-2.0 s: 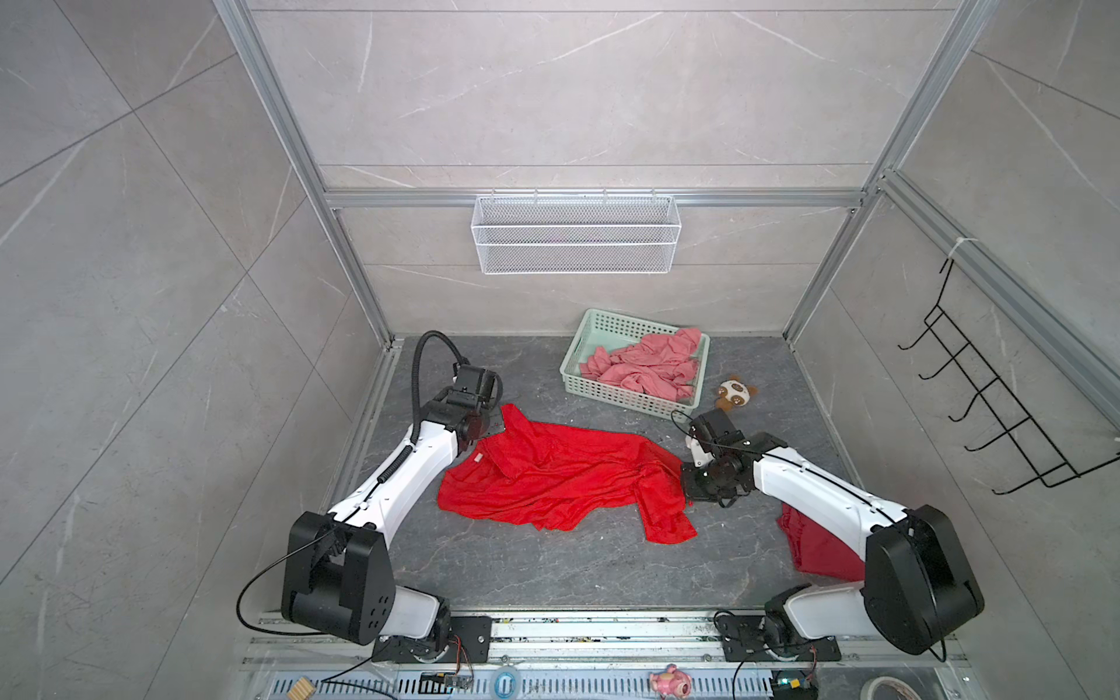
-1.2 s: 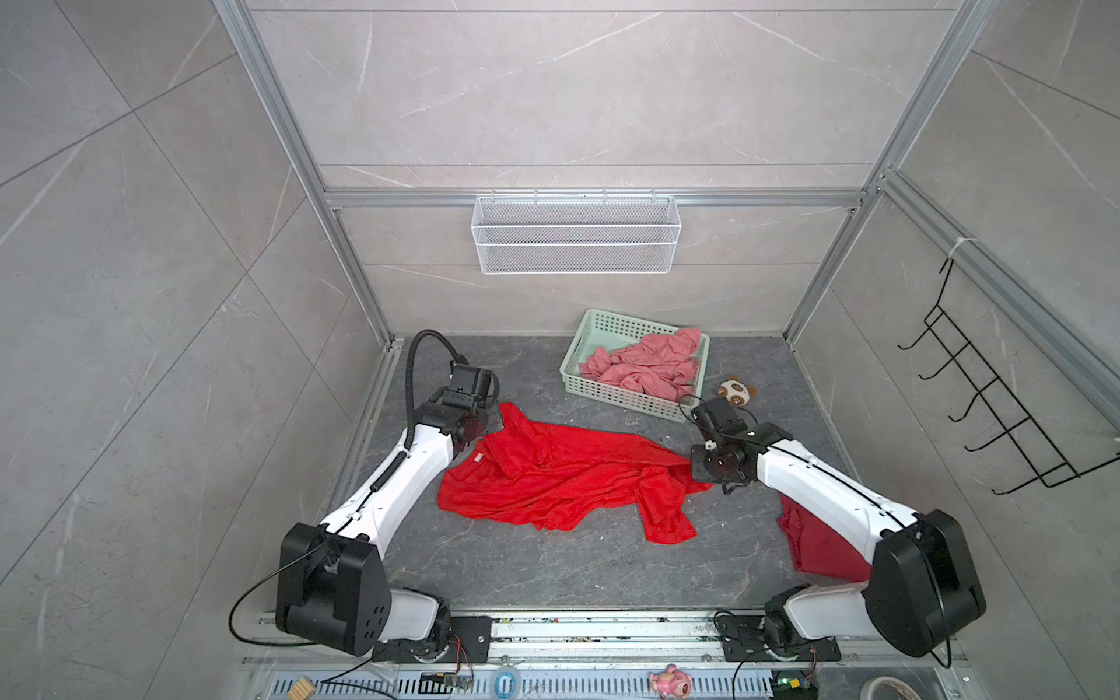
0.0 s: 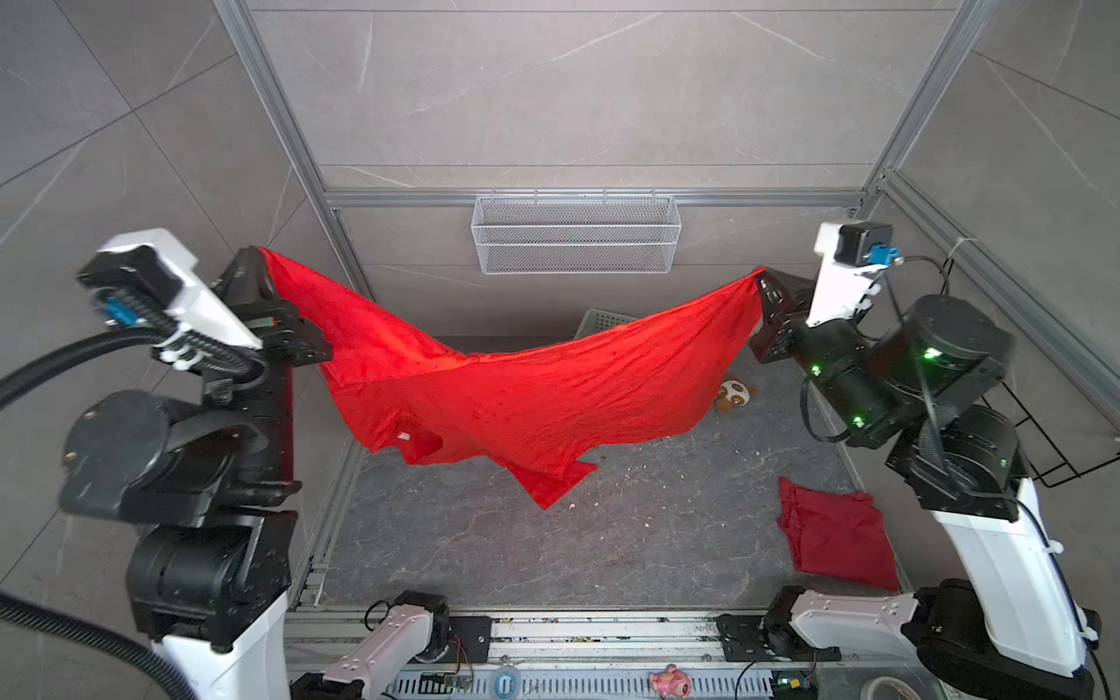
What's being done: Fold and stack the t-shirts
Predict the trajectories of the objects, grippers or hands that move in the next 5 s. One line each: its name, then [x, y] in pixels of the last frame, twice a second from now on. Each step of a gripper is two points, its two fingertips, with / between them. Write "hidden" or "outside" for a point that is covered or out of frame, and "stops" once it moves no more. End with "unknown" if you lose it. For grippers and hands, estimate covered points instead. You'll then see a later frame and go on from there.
bright red t-shirt: [525, 392] [459, 416] [493, 430] [511, 444] [512, 467] [513, 468] [515, 466] [518, 456] [521, 445] [526, 385] [481, 379]
green plastic basket: [635, 364] hidden [635, 364] [635, 364] [635, 364] [636, 364] [642, 364] [667, 364] [691, 364] stops
crumpled pink garment: hidden hidden [647, 364] [647, 364] [647, 364] [649, 364] [654, 364] [680, 363] [705, 362] [707, 362] hidden
brown and white plush toy: [733, 394] [733, 394] [733, 394] [733, 394] [733, 394] [733, 394] [735, 394] [749, 396] [762, 399] stops
robot's left gripper: [265, 247]/[266, 247] [151, 134]/[153, 134] [341, 205]/[342, 205] [405, 302]/[406, 302] [449, 354]/[450, 354] [451, 359]/[452, 359] [452, 366]/[452, 365] [449, 366]/[450, 366] [441, 351]/[442, 351] [354, 261]/[355, 260] [97, 203]/[99, 203]
robot's right gripper: [760, 269]/[760, 269] [732, 258]/[732, 258] [664, 302]/[664, 302] [577, 377]/[577, 377] [500, 364]/[500, 364] [516, 382]/[516, 382] [551, 372]/[551, 372] [598, 374]/[598, 374] [606, 336]/[606, 336] [689, 269]/[689, 269] [820, 248]/[821, 248]

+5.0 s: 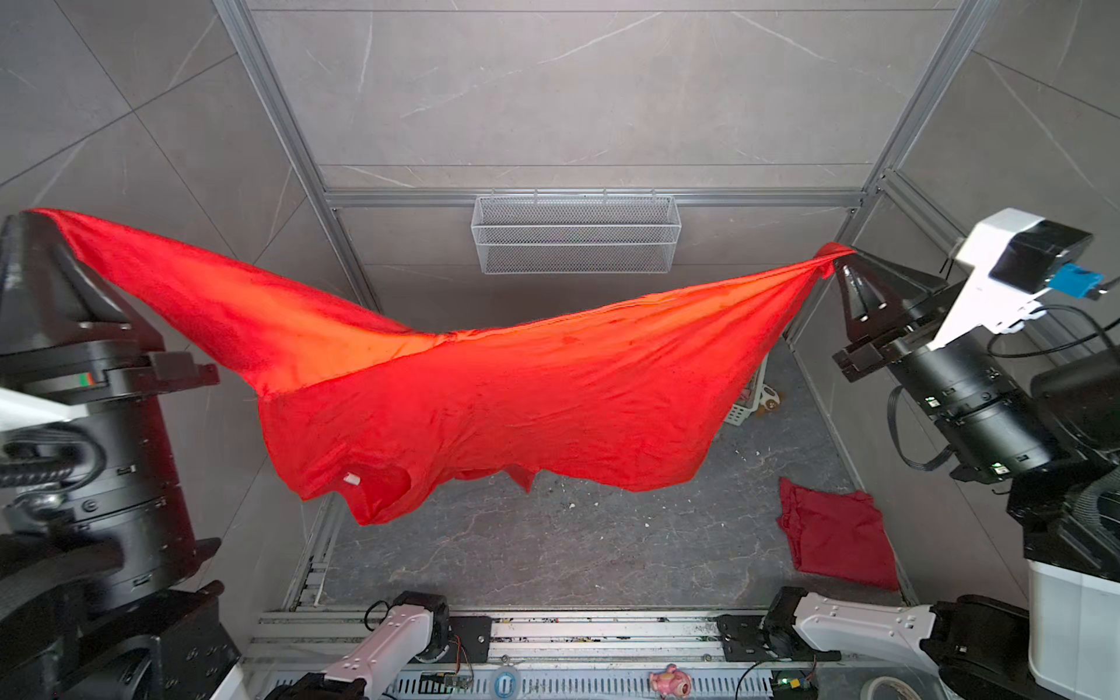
bright red t-shirt: [476, 381] [516, 469] [515, 429] [520, 369] [496, 368] [501, 417] [518, 442] [526, 450] [527, 455] stops
robot's left gripper: [82, 201]/[84, 201] [354, 183]/[355, 183] [382, 276]/[383, 276] [356, 255]/[357, 255] [83, 187]/[85, 187] [136, 154]/[137, 153] [336, 263]/[337, 263] [386, 325]/[386, 325] [395, 365]/[395, 364] [396, 368]/[396, 368] [401, 377]/[402, 376]
robot's right gripper: [826, 248]/[826, 248] [647, 289]/[647, 289] [616, 308]/[616, 308] [636, 285]/[636, 285] [801, 236]/[801, 236] [748, 238]/[748, 238] [649, 289]/[649, 289] [613, 329]/[613, 329] [607, 329]/[607, 329] [601, 349]/[601, 349] [621, 353]/[622, 353]

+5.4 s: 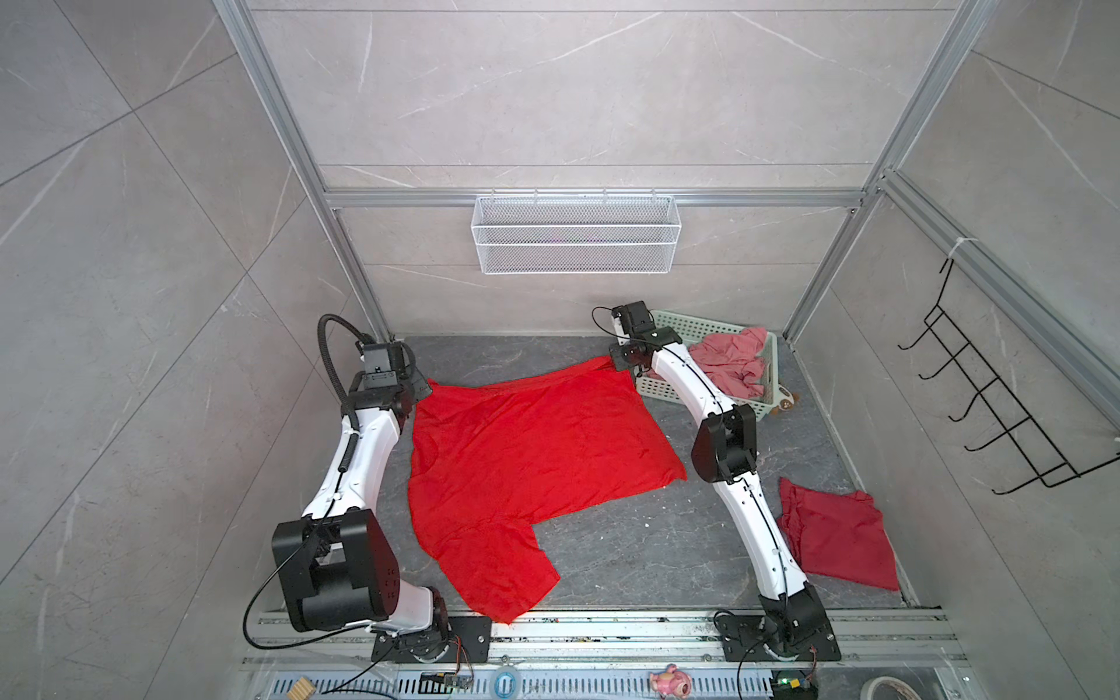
bright red t-shirt: [529, 462] [529, 466] [529, 466] [529, 466] [529, 465] [529, 464] [529, 464] [529, 462] [525, 454] [515, 437] [515, 437]
robot's left gripper: [404, 387]/[405, 386] [406, 444]/[407, 443] [403, 458]/[404, 457] [394, 448]/[409, 433] [440, 441]/[453, 428] [444, 422]/[457, 410] [441, 397]/[454, 386] [434, 424]/[449, 412] [436, 416]/[449, 404] [440, 389]/[451, 377] [431, 387]/[444, 375]
robot's right gripper: [623, 354]/[624, 354] [631, 379]/[631, 379] [633, 388]/[634, 387] [618, 349]/[634, 345] [580, 375]/[594, 375] [584, 381]/[598, 383] [584, 375]/[597, 377] [586, 378]/[600, 380] [591, 381]/[605, 383] [595, 364]/[609, 368] [587, 356]/[601, 357]

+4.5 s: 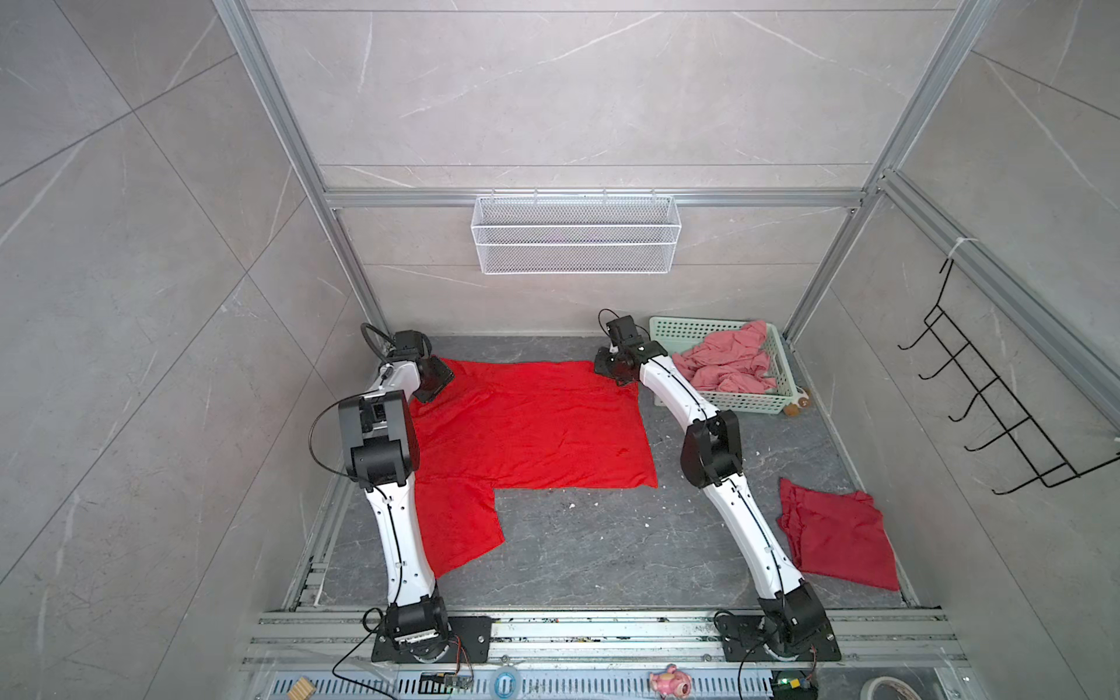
bright red t-shirt: [515, 437] [515, 437] [515, 437] [515, 437] [515, 437] [515, 437] [515, 438] [516, 439] [523, 439] [528, 420] [532, 410]
robot's left gripper: [440, 389]/[451, 377] [431, 387]/[444, 375] [417, 486]/[435, 464] [428, 567]/[444, 539] [435, 588]/[447, 562] [441, 574]/[447, 561] [442, 564]/[442, 563] [441, 554]/[441, 554] [418, 521]/[419, 520] [421, 410]/[421, 409] [438, 364]/[439, 364]
robot's right gripper: [595, 364]/[609, 368] [587, 356]/[601, 357] [578, 411]/[601, 411] [616, 465]/[648, 471] [630, 465]/[661, 473] [643, 467]/[674, 477] [641, 482]/[669, 494] [647, 479]/[647, 479] [656, 489]/[656, 489] [646, 437]/[646, 437] [648, 418]/[648, 418]

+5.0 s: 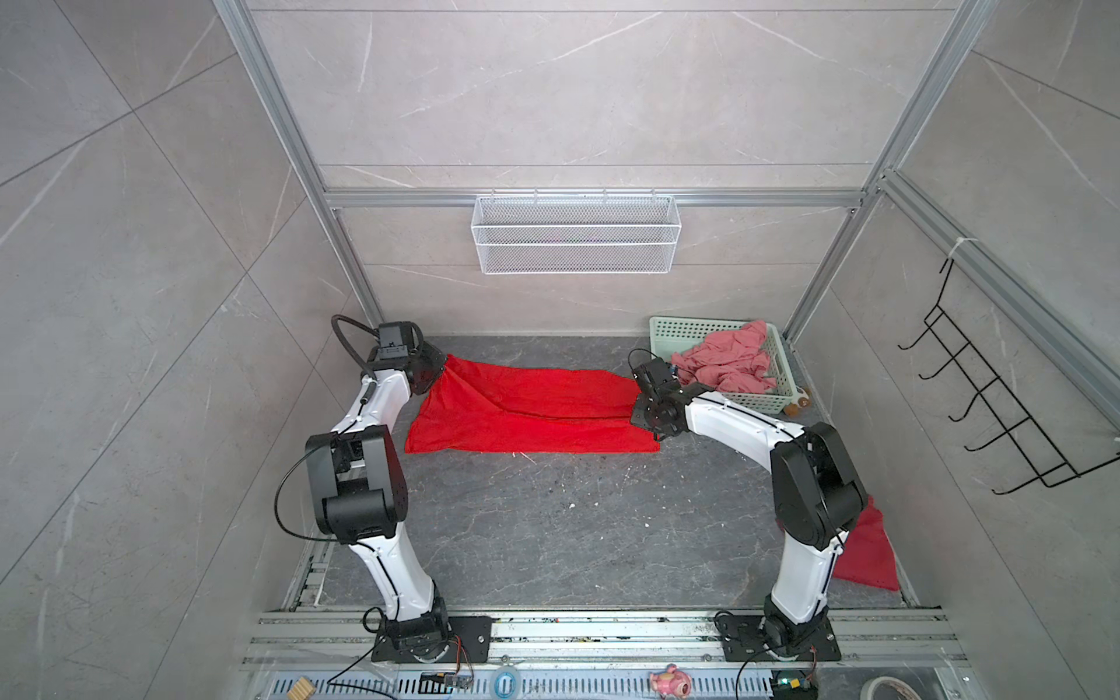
bright red t-shirt: [532, 409] [532, 408] [532, 408] [532, 408] [538, 406] [560, 422] [586, 443] [591, 446] [578, 448] stops
robot's left gripper: [439, 364]/[440, 363] [442, 354]/[445, 349] [444, 386]/[461, 370] [454, 411]/[470, 394] [456, 395]/[471, 379] [518, 362]/[532, 351] [532, 368]/[549, 358] [537, 383]/[556, 375] [547, 369]/[564, 360] [545, 374]/[562, 365] [512, 402]/[534, 392]
robot's right gripper: [648, 417]/[648, 417] [642, 409]/[655, 413] [595, 377]/[613, 380] [582, 387]/[599, 388] [603, 411]/[617, 412] [589, 491]/[606, 489] [598, 473]/[620, 469] [608, 480]/[628, 477] [576, 501]/[594, 497] [586, 513]/[608, 508] [606, 504]/[636, 499]

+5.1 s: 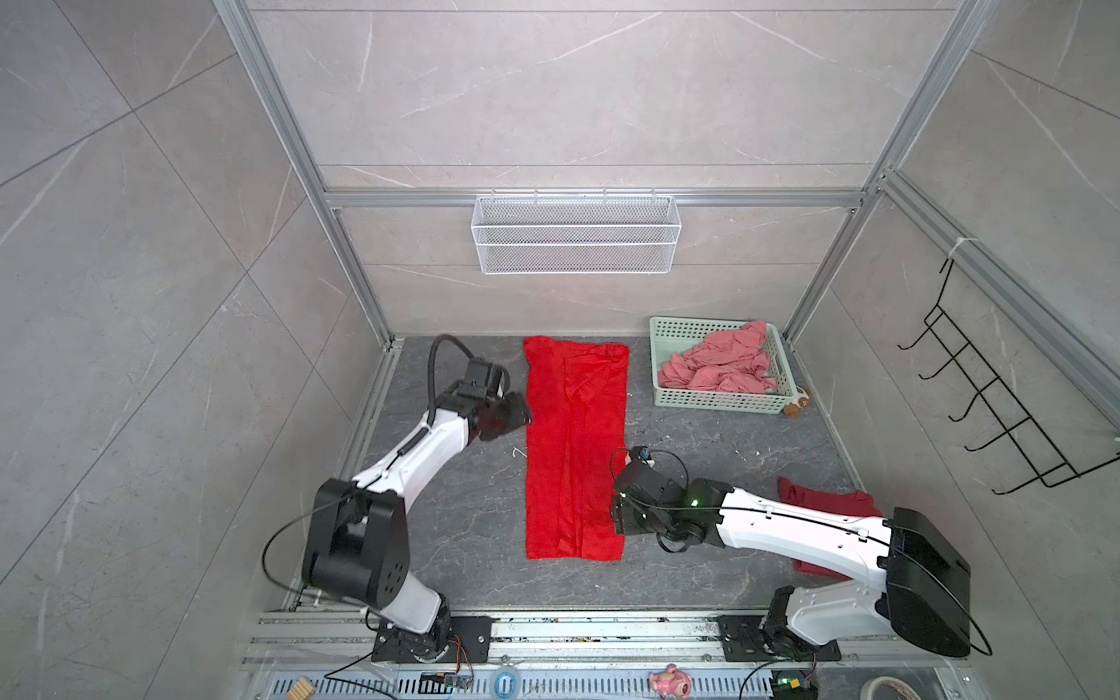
bright red t-shirt: [576, 448] [576, 448] [576, 448] [576, 448] [576, 448] [576, 458] [577, 431] [577, 420] stops
robot's left gripper: [509, 425]/[532, 414] [499, 547]/[523, 536] [517, 559]/[538, 547] [521, 555]/[541, 543] [538, 552]/[545, 548] [531, 555]/[532, 555] [545, 479]/[546, 479] [548, 423]/[548, 422] [537, 411]/[544, 407] [516, 420]/[536, 408] [513, 485]/[535, 470]
robot's right gripper: [612, 511]/[641, 508] [620, 548]/[643, 550] [610, 547]/[620, 549] [613, 547]/[620, 549] [619, 549]/[619, 549] [619, 561]/[619, 561] [600, 486]/[600, 486] [600, 439]/[600, 439] [606, 412]/[619, 416] [613, 427]/[633, 434] [610, 473]/[633, 483]

